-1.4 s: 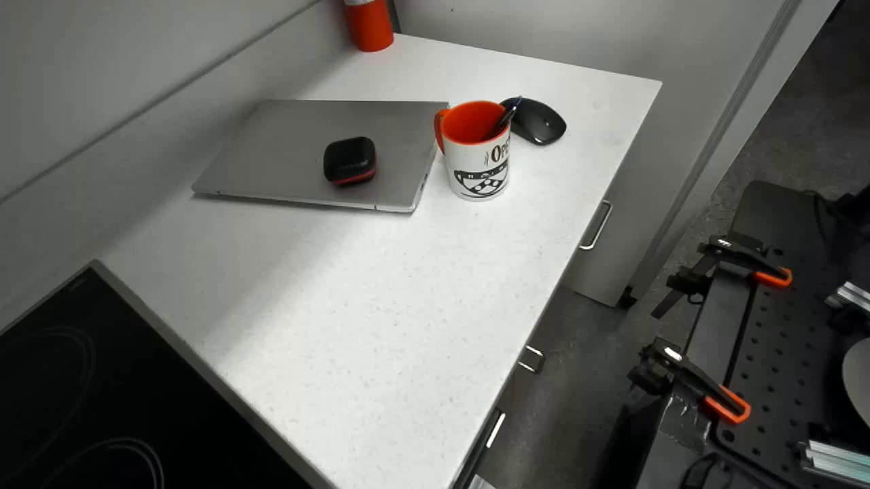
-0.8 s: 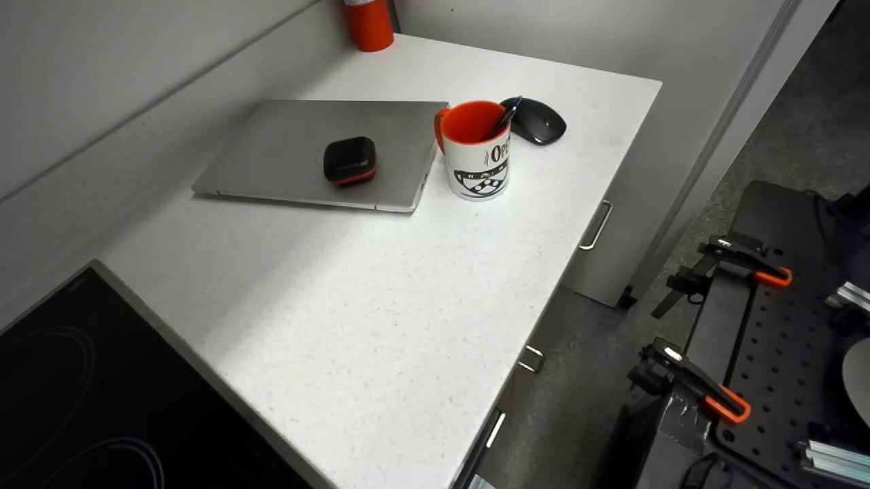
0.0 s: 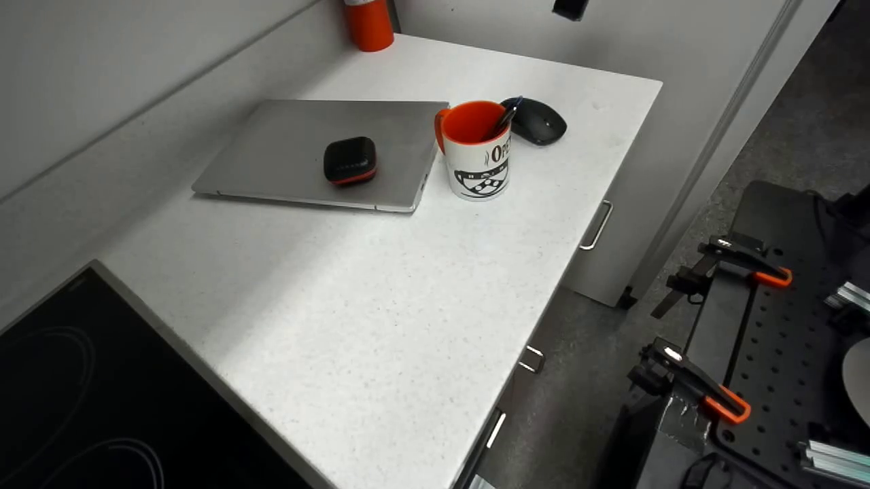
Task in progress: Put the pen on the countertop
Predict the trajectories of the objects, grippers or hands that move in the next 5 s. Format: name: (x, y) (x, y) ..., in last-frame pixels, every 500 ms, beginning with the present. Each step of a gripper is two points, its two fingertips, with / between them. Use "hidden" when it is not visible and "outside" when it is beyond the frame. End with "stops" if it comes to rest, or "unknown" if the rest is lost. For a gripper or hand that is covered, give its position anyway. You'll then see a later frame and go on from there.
black pen: (492, 133) (492, 133) (492, 133) (492, 133) (492, 133) (491, 134) (487, 129) (480, 75) hidden hidden hidden
black robot gripper: (567, 18)/(613, 0) (565, 13)/(613, 2) (535, 64)/(584, 43) (504, 114)/(552, 101) (495, 120)/(532, 111) (496, 122)/(517, 117) (500, 109)/(511, 107) (502, 46)/(513, 43) outside outside outside

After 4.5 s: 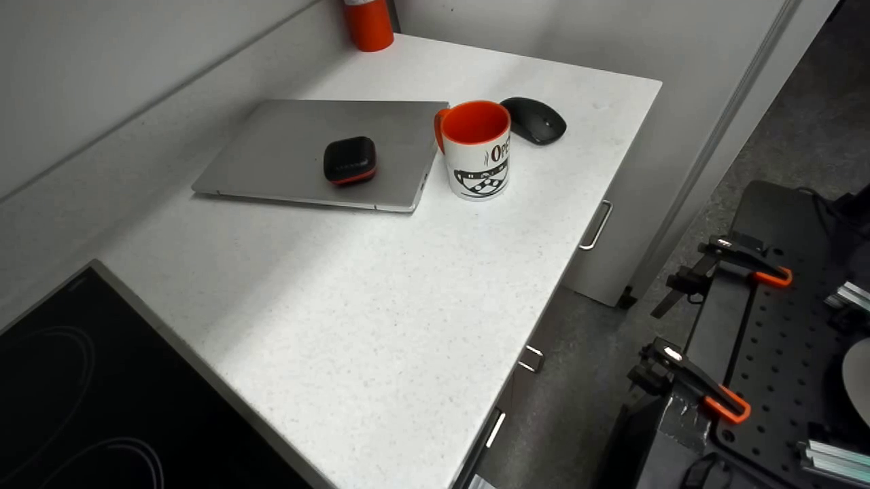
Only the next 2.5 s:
black pen: hidden hidden hidden (456, 60) (456, 86) (447, 99)
black robot gripper: outside outside outside (464, 60)/(472, 57) (470, 71)/(489, 67) (465, 68)/(495, 61)

